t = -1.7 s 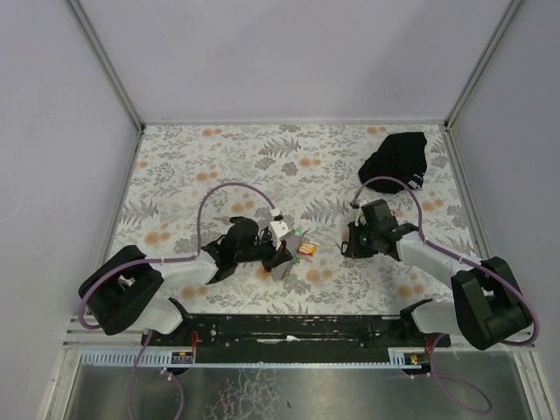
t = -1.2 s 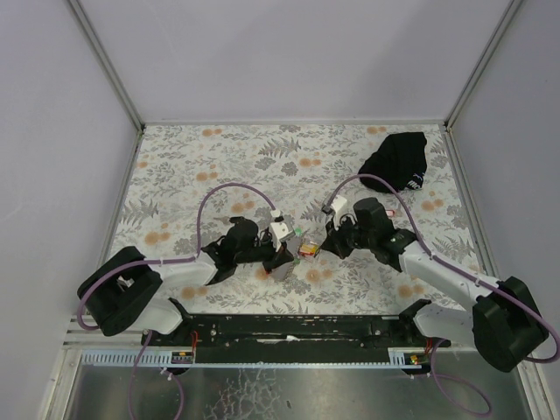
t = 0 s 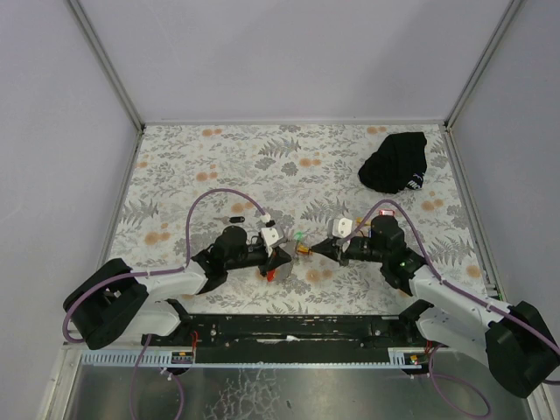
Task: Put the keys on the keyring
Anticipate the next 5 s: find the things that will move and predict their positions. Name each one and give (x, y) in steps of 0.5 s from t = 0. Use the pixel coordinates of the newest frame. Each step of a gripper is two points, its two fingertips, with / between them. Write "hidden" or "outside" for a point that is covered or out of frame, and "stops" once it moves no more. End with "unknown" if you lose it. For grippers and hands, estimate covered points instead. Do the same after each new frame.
robot's right gripper: (311, 248)/(311, 248) (305, 254)/(305, 254) (304, 259)/(304, 259) (302, 260)/(302, 260) (302, 262)/(302, 262) (302, 263)/(302, 263) (301, 261)/(301, 261) (301, 261)/(301, 261) (302, 257)/(302, 257) (303, 262)/(303, 262) (303, 261)/(303, 261)

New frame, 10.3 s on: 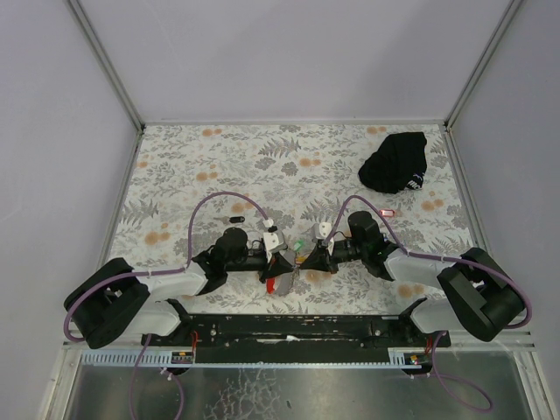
robot's right gripper: (300, 266)/(300, 266) (300, 267)/(300, 267) (300, 268)/(300, 268) (300, 266)/(300, 266) (300, 266)/(300, 266) (300, 267)/(300, 267) (299, 267)/(299, 267) (299, 266)/(299, 266) (299, 264)/(299, 264) (297, 259)/(297, 259) (314, 253)/(314, 253)

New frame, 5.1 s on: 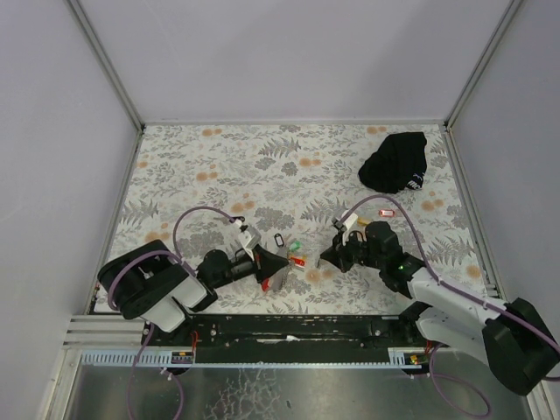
black-headed key: (319, 261) (335, 268) (339, 258) (333, 246) hidden hidden hidden hidden hidden (332, 245) (332, 245)
robot's left gripper: (288, 260)/(288, 260) (287, 254)/(287, 254) (286, 254)/(286, 254) (286, 254)/(286, 254) (287, 257)/(287, 257) (289, 268)/(289, 268) (292, 265)/(292, 265) (290, 268)/(291, 269) (289, 258)/(292, 262) (288, 264)/(291, 267) (285, 272)/(289, 275)
robot's right gripper: (321, 254)/(321, 254) (342, 264)/(342, 264) (345, 250)/(345, 250) (338, 236)/(338, 236) (324, 233)/(337, 226) (309, 257)/(318, 246) (298, 268)/(301, 257) (298, 272)/(301, 262) (300, 266)/(304, 256) (305, 267)/(309, 257) (306, 268)/(310, 258)

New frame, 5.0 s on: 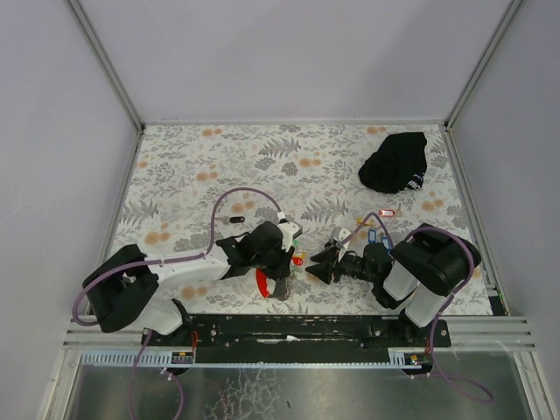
key with black tag: hidden hidden hidden hidden (277, 240) (275, 244) (273, 250) stops
robot's right gripper: (306, 268)/(310, 258) (306, 268)/(310, 258) (306, 268)/(310, 258) (304, 268)/(308, 258) (297, 264)/(300, 255) (295, 266)/(296, 256) (294, 265)/(295, 257) (290, 288)/(291, 283) (293, 284)/(295, 277) (312, 255)/(322, 248) (339, 236)/(347, 234)

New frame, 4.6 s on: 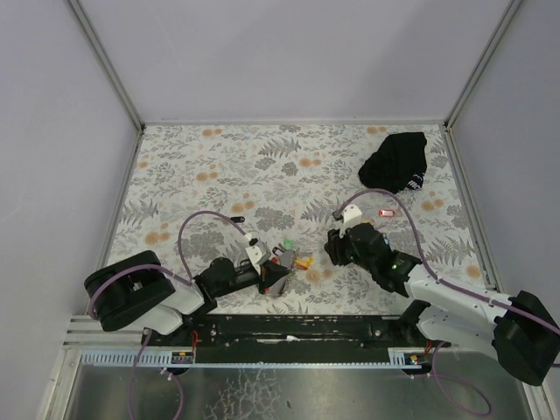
robot's right gripper: (325, 247)/(334, 243) (341, 232)/(349, 230) (337, 234)/(343, 233) (337, 237)/(340, 237) (337, 238)/(338, 238) (336, 234)/(336, 234) (318, 252)/(318, 252) (312, 257)/(312, 257) (308, 267)/(308, 267) (306, 270)/(306, 270) (304, 271)/(304, 271)

